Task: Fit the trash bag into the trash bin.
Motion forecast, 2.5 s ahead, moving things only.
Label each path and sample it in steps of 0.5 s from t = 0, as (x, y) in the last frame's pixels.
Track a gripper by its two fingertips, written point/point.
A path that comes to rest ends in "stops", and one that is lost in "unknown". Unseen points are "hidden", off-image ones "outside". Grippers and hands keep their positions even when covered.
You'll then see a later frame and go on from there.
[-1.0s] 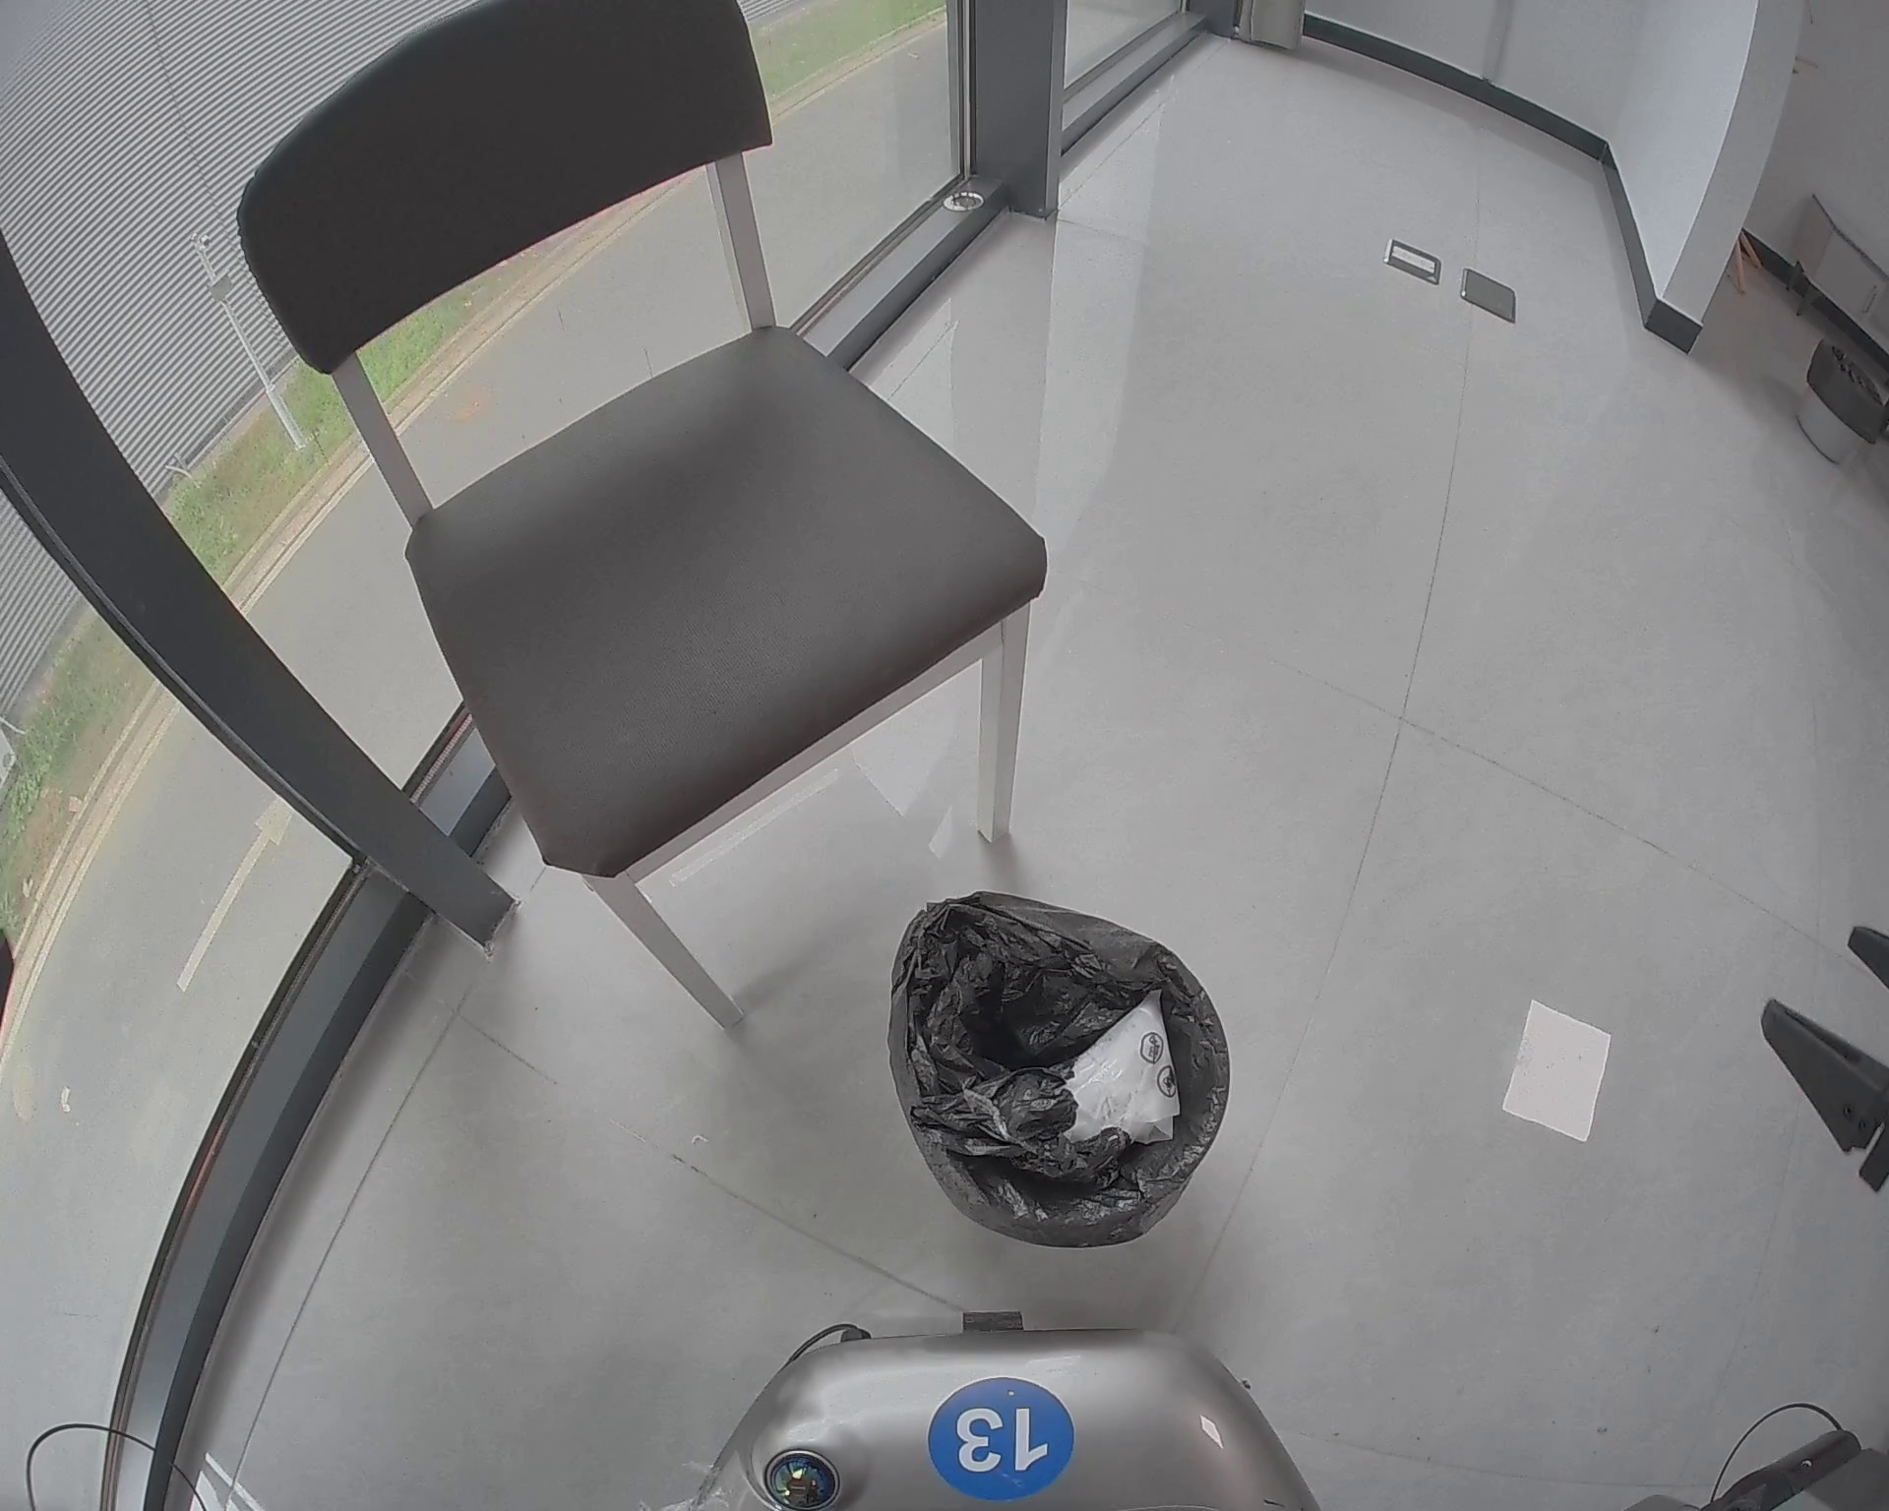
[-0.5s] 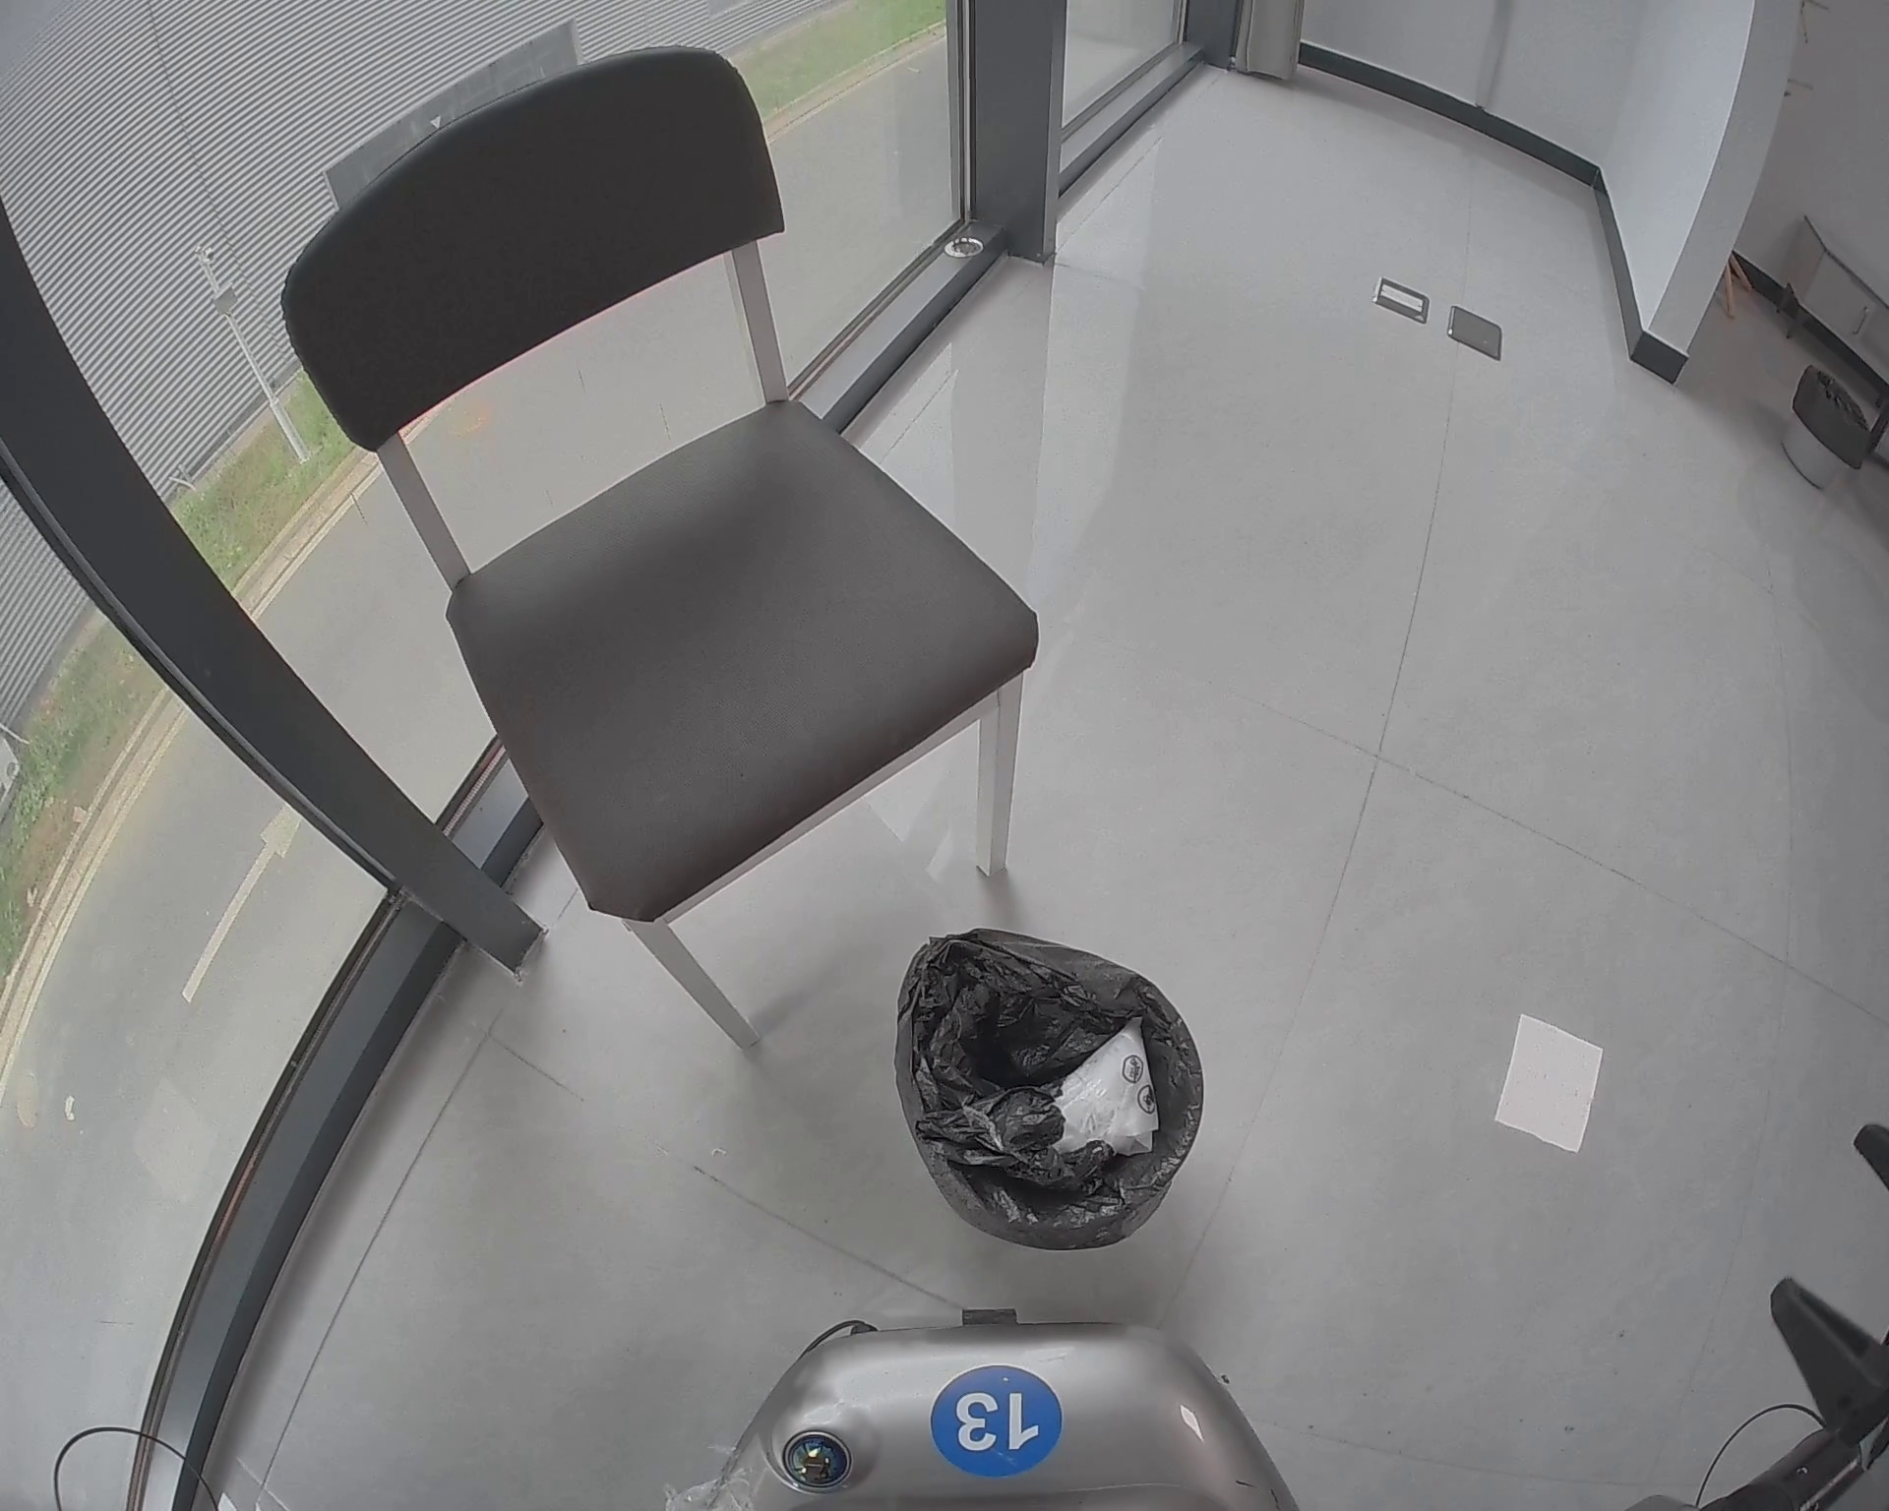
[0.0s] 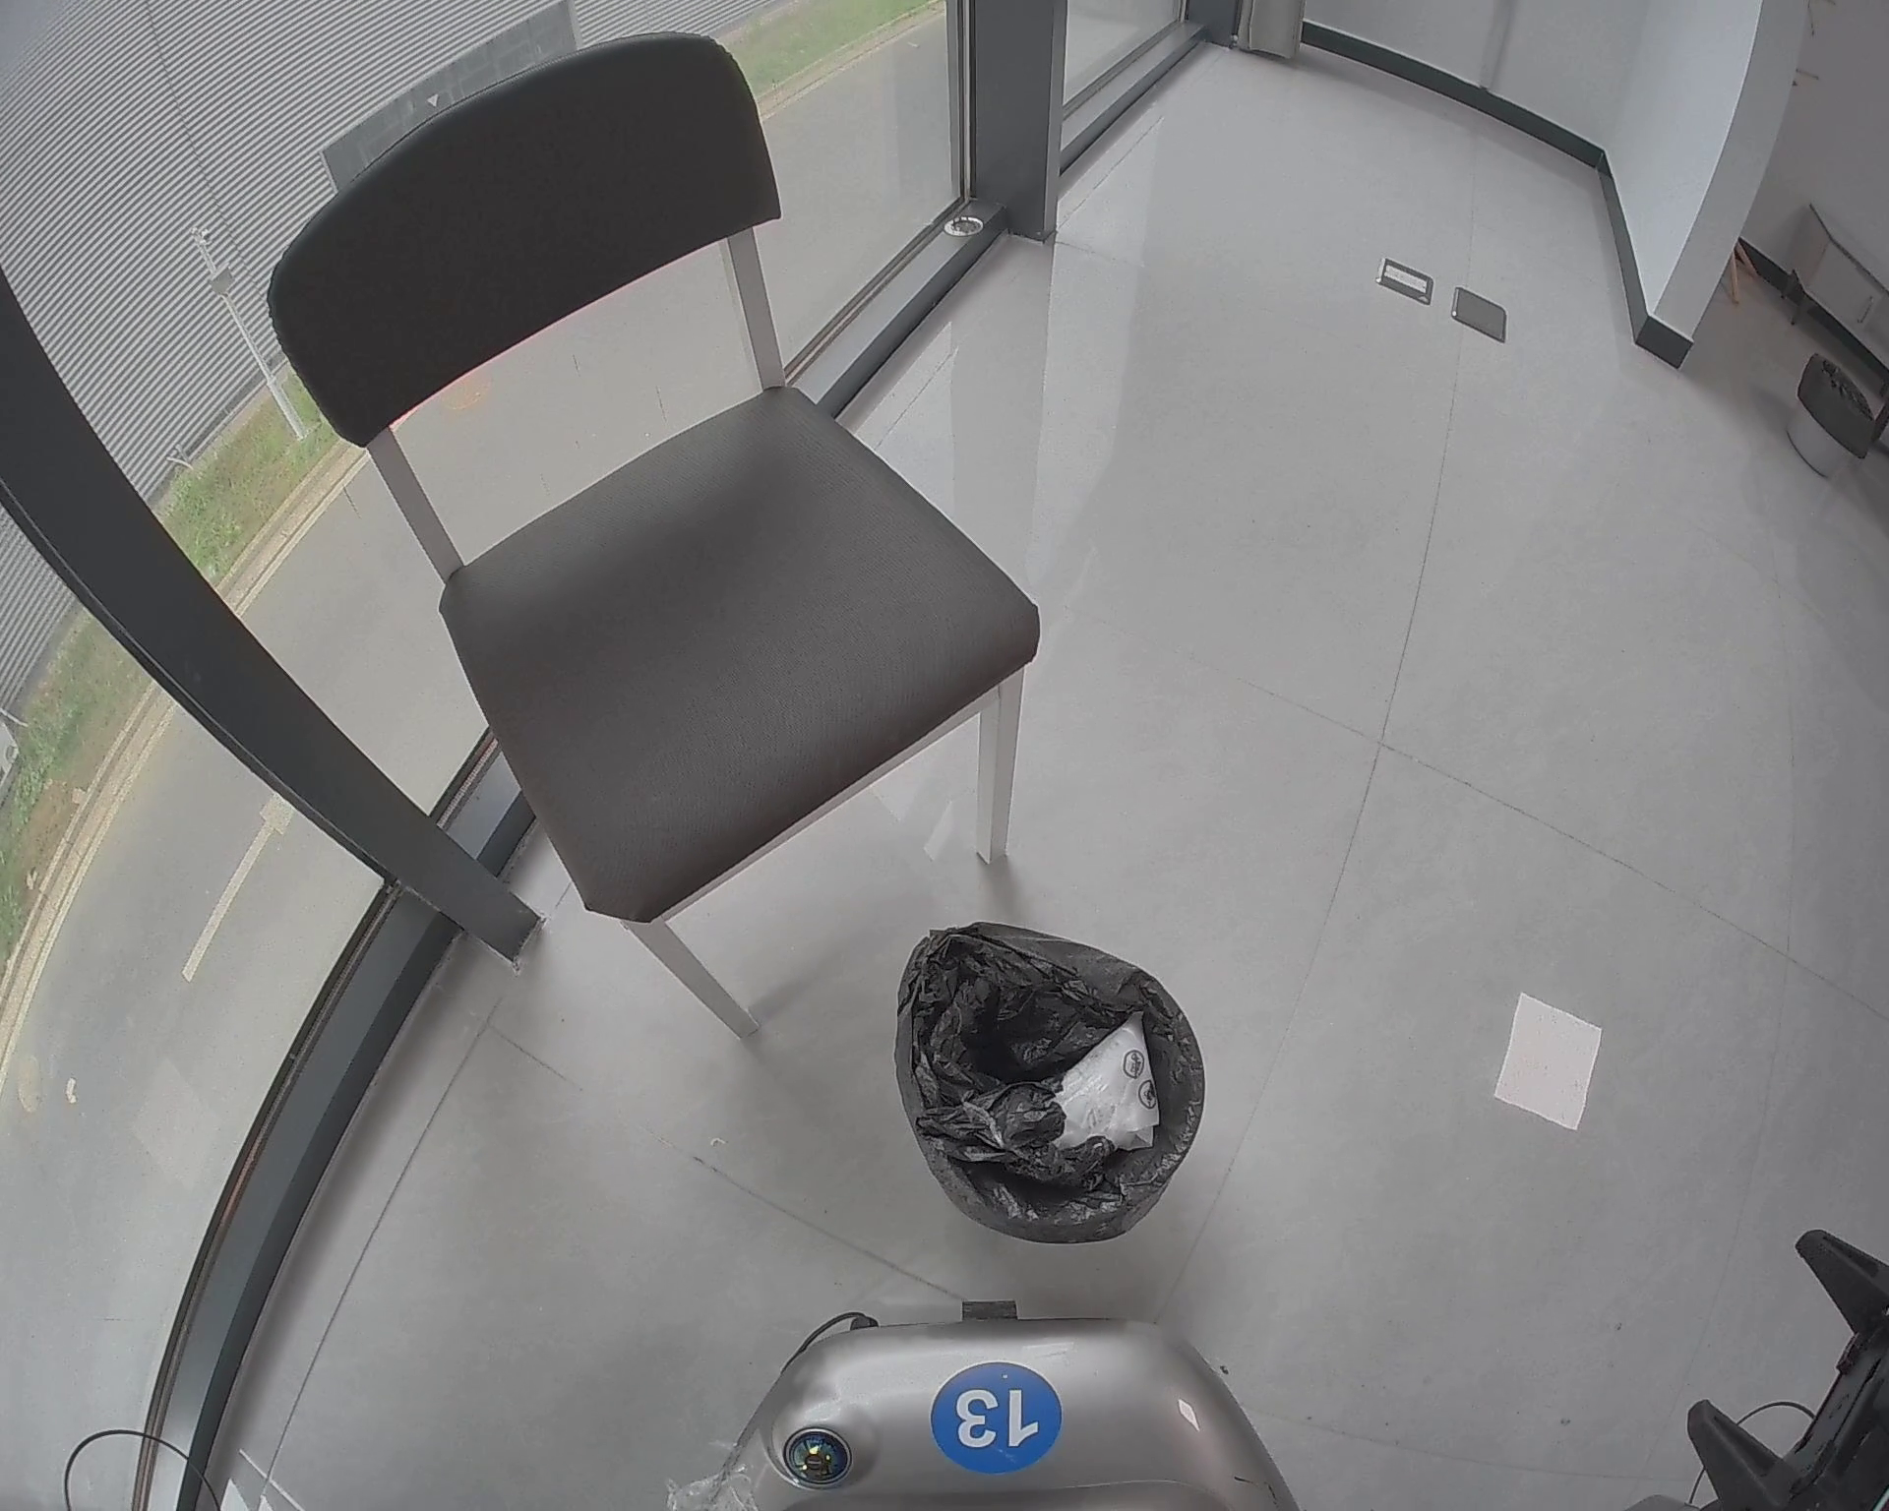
robot's left gripper: outside outside (50, 1253)/(179, 1305) (102, 1269)/(241, 1346) stops
robot's right gripper: (1706, 1396)/(1803, 1243) (1697, 1404)/(1797, 1252) (1693, 1405)/(1800, 1248) (1766, 1284)/(1872, 1198) (1783, 1264)/(1880, 1198) (1780, 1267)/(1879, 1198)

